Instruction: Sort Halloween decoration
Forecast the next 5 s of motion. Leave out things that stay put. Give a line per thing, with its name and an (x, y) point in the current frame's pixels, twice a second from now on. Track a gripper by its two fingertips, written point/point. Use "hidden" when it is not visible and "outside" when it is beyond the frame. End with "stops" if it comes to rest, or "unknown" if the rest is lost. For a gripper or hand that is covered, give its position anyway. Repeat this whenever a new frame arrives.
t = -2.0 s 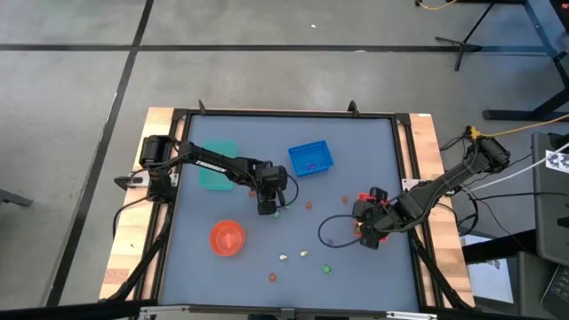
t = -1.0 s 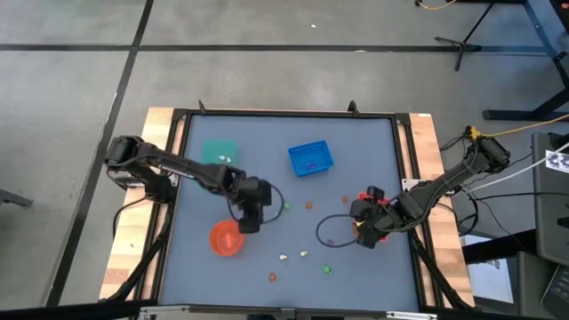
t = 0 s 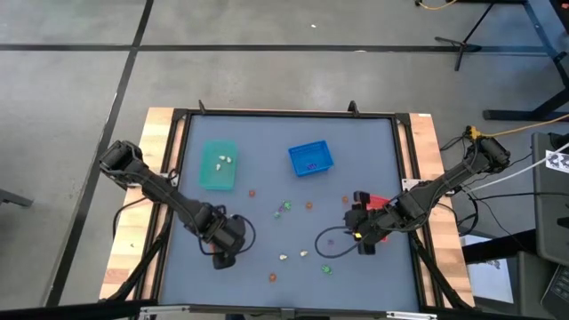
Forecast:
robot's left gripper: (228, 240)/(229, 246) (229, 233)/(231, 243) (245, 227)/(247, 238) (265, 222)/(264, 233) stops
robot's right gripper: (345, 232)/(344, 220) (345, 232)/(344, 220) (337, 242)/(335, 230) (333, 248)/(330, 236) (331, 247)/(328, 236) (331, 247)/(329, 236) (331, 244)/(329, 238) (331, 243)/(330, 241) (330, 242)/(330, 242) (325, 244)/(325, 244) (313, 231)/(313, 231)

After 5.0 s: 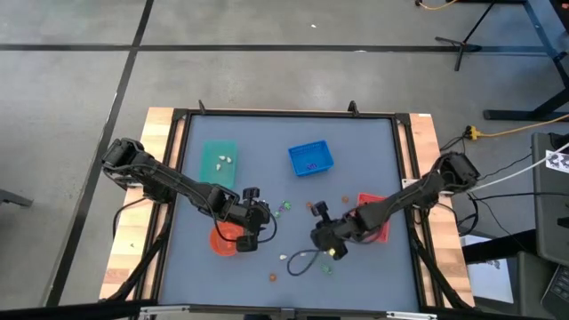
robot's left gripper: (266, 218)/(265, 229) (266, 218)/(265, 229) (266, 217)/(266, 228) (267, 215)/(266, 226) (267, 215)/(267, 227) (270, 217)/(269, 228) (277, 242)/(274, 254) (276, 278)/(271, 290) stops
robot's right gripper: (313, 231)/(313, 231) (302, 206)/(302, 206) (303, 174)/(303, 174) (298, 167)/(298, 167) (300, 161)/(300, 161) (301, 161)/(301, 155) stops

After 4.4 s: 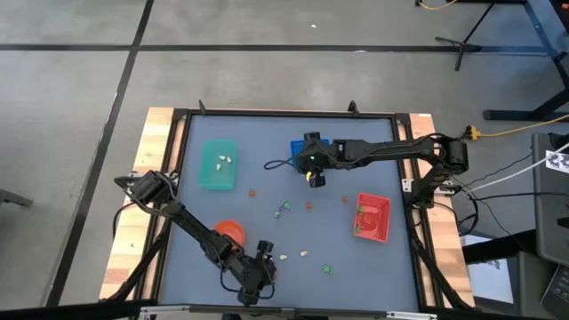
robot's left gripper: (277, 273)/(274, 284) (275, 275)/(271, 286) (275, 276)/(271, 285) (274, 277)/(272, 284) (274, 278)/(272, 283) (275, 278)/(273, 283) (258, 259)/(256, 265) (224, 234)/(224, 239) (223, 232)/(222, 238) (225, 228)/(225, 236) (227, 229)/(227, 239)
robot's right gripper: (302, 163)/(301, 155) (302, 163)/(301, 155) (302, 163)/(301, 155) (302, 163)/(301, 155) (302, 163)/(301, 155) (302, 163)/(301, 155) (302, 163)/(301, 155) (302, 163)/(301, 156) (296, 168)/(295, 161) (291, 178)/(289, 171) (285, 209)/(282, 201)

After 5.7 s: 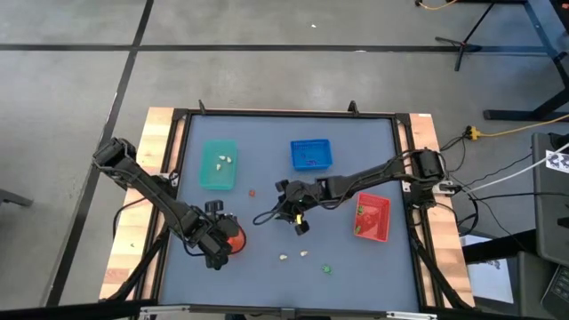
robot's left gripper: (228, 230)/(229, 240) (228, 230)/(229, 240) (229, 230)/(229, 240) (230, 230)/(230, 240) (230, 230)/(231, 239) (230, 230)/(231, 239) (232, 231)/(232, 240) (246, 233)/(247, 243) (257, 230)/(259, 240) (270, 241)/(271, 251) (278, 253)/(279, 263)
robot's right gripper: (276, 217)/(273, 210) (277, 217)/(274, 210) (278, 217)/(275, 210) (279, 219)/(276, 212) (279, 219)/(276, 212) (278, 217)/(277, 214) (279, 218)/(278, 216) (321, 219)/(320, 217) (370, 222)/(370, 220) (372, 221)/(372, 218) (372, 226)/(371, 214)

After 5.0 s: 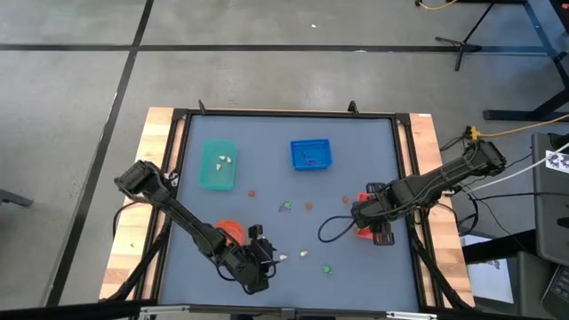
small white ghost: (283, 257) (283, 257) (283, 257) (283, 257) (283, 257) (283, 257) (283, 257) (283, 252) (276, 227) (252, 176) (229, 160)
robot's left gripper: (278, 253)/(279, 263) (283, 255)/(284, 265) (285, 254)/(285, 264) (284, 253)/(284, 262) (284, 254)/(284, 262) (284, 256)/(284, 260) (284, 257)/(284, 260) (286, 257)/(286, 260) (277, 227)/(277, 231) (251, 175)/(252, 178) (224, 157)/(226, 160)

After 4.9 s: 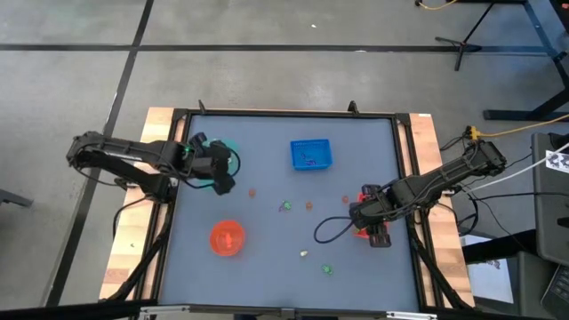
robot's left gripper: (227, 158)/(228, 160) (215, 164)/(217, 167) (213, 165)/(218, 171) (214, 164)/(221, 172) stops
robot's right gripper: (366, 229)/(365, 216) (364, 230)/(363, 217) (358, 233)/(356, 220) (349, 224)/(347, 210) (336, 220)/(332, 206) (326, 196)/(325, 182) (312, 203)/(309, 191) (311, 210)/(308, 199) (312, 213)/(309, 201) (311, 211)/(309, 205) (308, 211)/(306, 206)

